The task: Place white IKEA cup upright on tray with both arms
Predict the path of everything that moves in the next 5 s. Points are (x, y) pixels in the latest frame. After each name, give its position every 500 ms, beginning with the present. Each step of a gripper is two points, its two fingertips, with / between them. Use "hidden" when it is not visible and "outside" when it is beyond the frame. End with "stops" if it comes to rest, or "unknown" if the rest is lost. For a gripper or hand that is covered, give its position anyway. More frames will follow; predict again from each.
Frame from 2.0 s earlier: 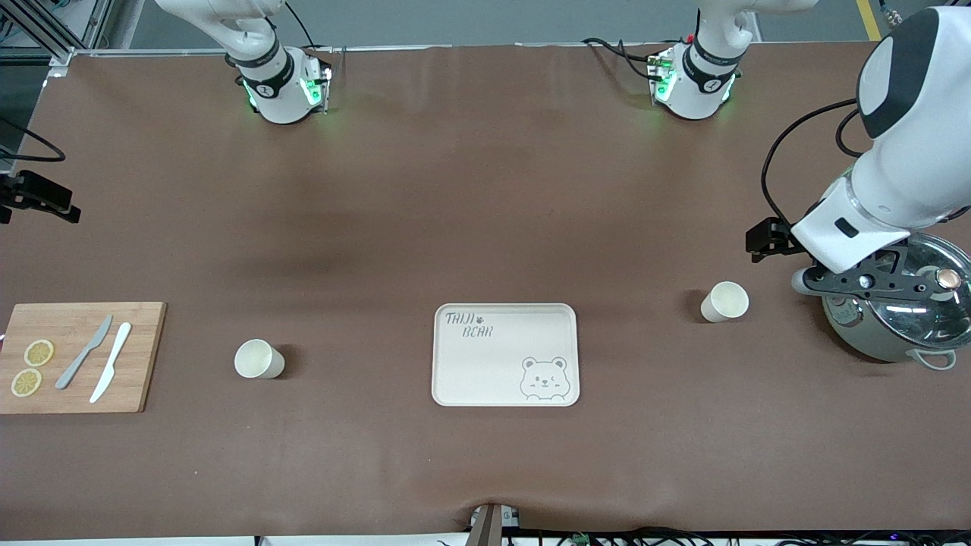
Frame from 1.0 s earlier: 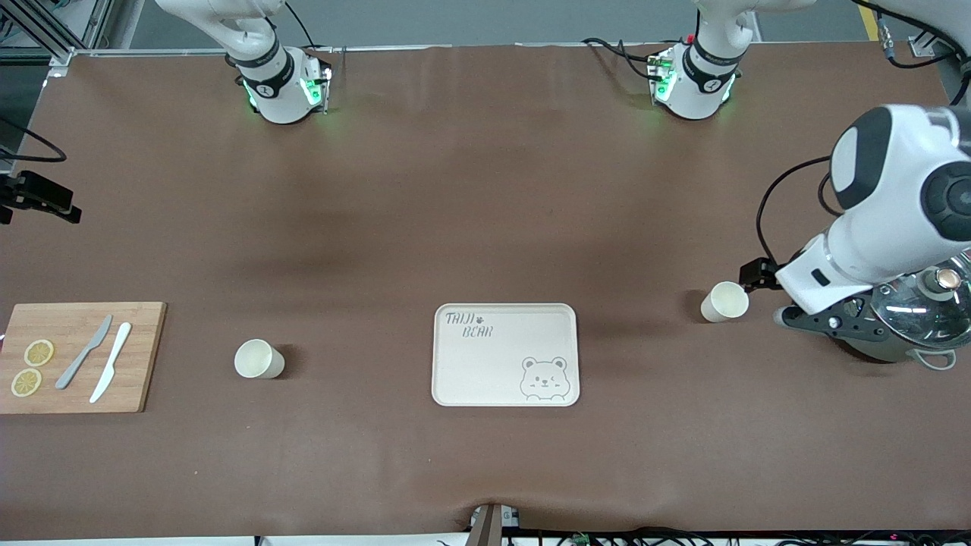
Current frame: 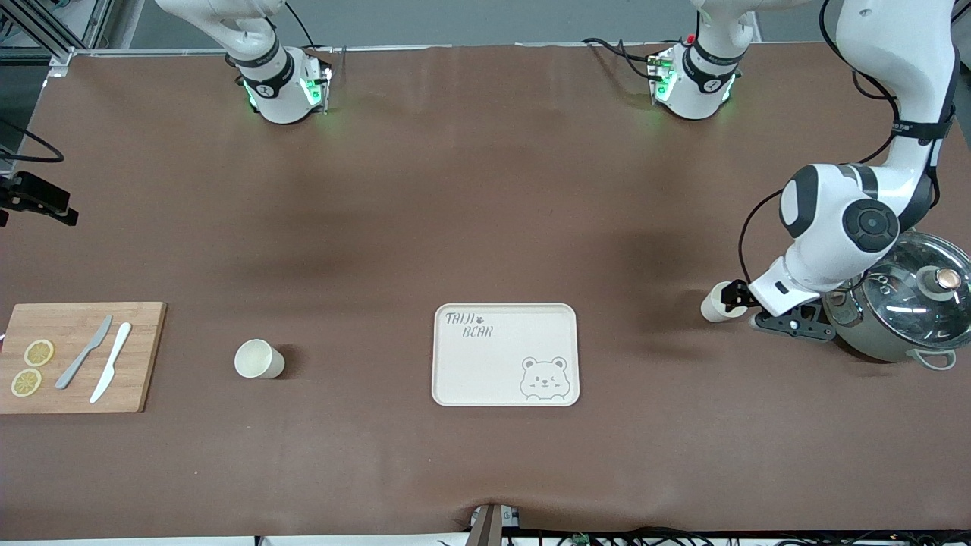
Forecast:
white cup: (725, 302) (725, 302) (725, 302) (725, 302) (728, 303) (733, 311) (691, 323) (639, 333) (611, 337) (582, 340) (559, 343)
robot's left gripper: (729, 309)/(774, 317) (739, 305)/(783, 314) (729, 303)/(771, 312) (720, 304)/(762, 313) (733, 309)/(757, 314) (747, 318)/(749, 318) (714, 331)/(717, 331) (639, 340)/(641, 340) (593, 337)/(596, 336) (578, 340)/(580, 339) (573, 344)/(575, 344)
robot's right gripper: (8, 221)/(74, 220) (10, 225)/(76, 224) (62, 286)/(123, 282) (107, 330)/(158, 323) (134, 357)/(181, 354) (156, 373)/(200, 370) (183, 379)/(226, 375) (190, 380)/(233, 376) (201, 373)/(243, 370) (209, 369)/(249, 365) (213, 369)/(254, 365)

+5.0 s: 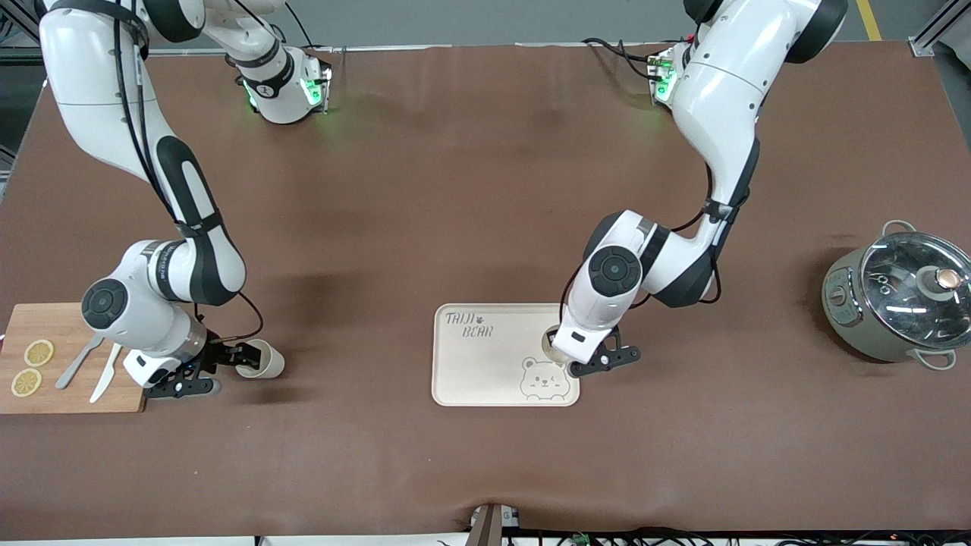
white cup: (259, 359) (259, 359) (260, 360) (266, 362) (282, 365) (334, 369) (398, 370) (453, 371) (460, 366) (467, 360) (471, 359)
robot's left gripper: (573, 344)/(575, 344) (563, 343)/(565, 343) (558, 342)/(561, 342) (557, 342)/(560, 341) (551, 344)/(563, 341) (544, 348)/(583, 337) (579, 357)/(621, 342) (633, 372)/(676, 362) (658, 387)/(700, 379) (692, 388)/(737, 378) (735, 363)/(791, 363)
robot's right gripper: (214, 369)/(254, 365) (220, 368)/(260, 363) (238, 367)/(261, 365) (252, 367)/(253, 366) (263, 368)/(265, 368) (335, 365)/(336, 365) (411, 374)/(412, 375) (446, 368)/(447, 369) (462, 354)/(464, 355) (458, 357)/(459, 357) (452, 357)/(462, 360)

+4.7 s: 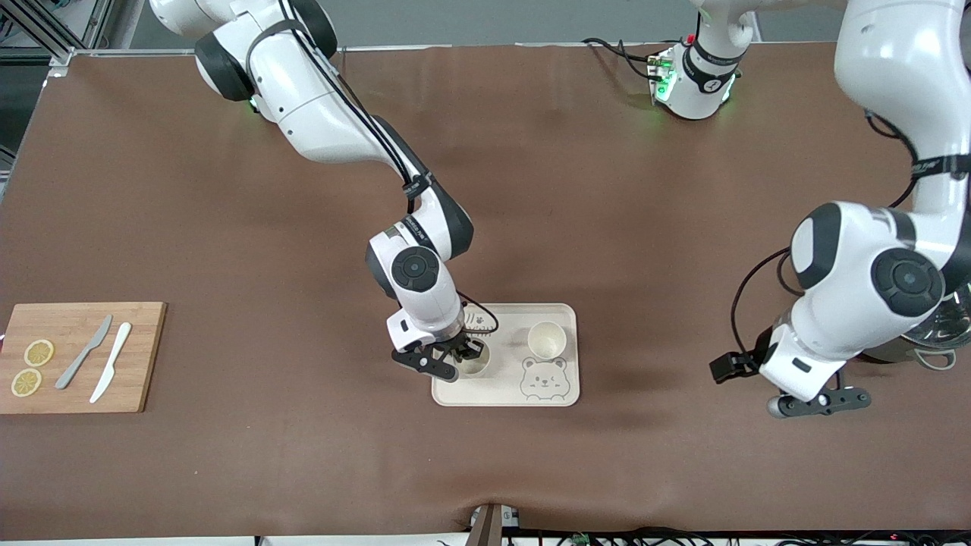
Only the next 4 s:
robot's left gripper: (718, 379)/(767, 373) (748, 335)/(807, 339) (783, 289)/(846, 292) (811, 226)/(878, 233) (817, 214)/(884, 223) (830, 228)/(897, 236) (838, 233)/(908, 242) (843, 234)/(914, 243) (845, 239)/(917, 249)
robot's right gripper: (458, 357)/(460, 357) (441, 358)/(465, 366) (405, 322)/(450, 338) (248, 197)/(305, 211) (70, 198)/(132, 202) (82, 231)/(141, 232) (29, 228)/(95, 230) outside/(51, 220) outside/(54, 222)

